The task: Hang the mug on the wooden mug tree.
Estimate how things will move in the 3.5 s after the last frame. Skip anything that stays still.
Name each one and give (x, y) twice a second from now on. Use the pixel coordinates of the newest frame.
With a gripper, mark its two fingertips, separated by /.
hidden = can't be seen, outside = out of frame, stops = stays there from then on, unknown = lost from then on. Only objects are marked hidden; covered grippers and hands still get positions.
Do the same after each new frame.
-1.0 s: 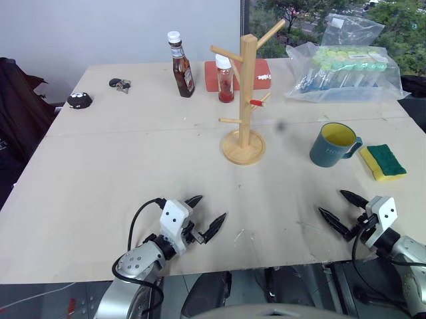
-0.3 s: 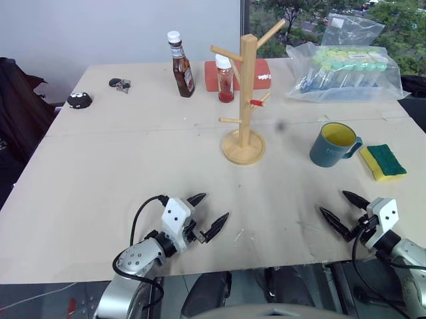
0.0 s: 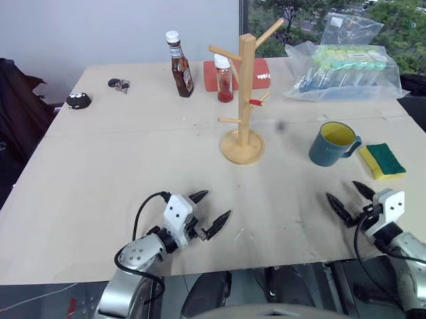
teal mug with yellow interior: (333, 144) (333, 144) (328, 142) (330, 142) (326, 145) (288, 136) (269, 129) (255, 129)
green and yellow sponge: (382, 161) (381, 160) (376, 154) (365, 139) (363, 142) (373, 146) stops
left gripper: (209, 190)/(232, 210) (239, 163)/(258, 193) (248, 152)/(267, 181) (242, 146)/(262, 175) (228, 142)/(252, 165) (210, 132)/(236, 153) (208, 133)/(235, 155) (208, 136)/(235, 157)
right gripper: (326, 192)/(352, 181) (346, 158)/(373, 153) (337, 150)/(362, 139) (345, 148)/(351, 141) (342, 140)/(347, 134) (305, 118)/(306, 109) (284, 111)/(285, 103) (264, 110)/(274, 89)

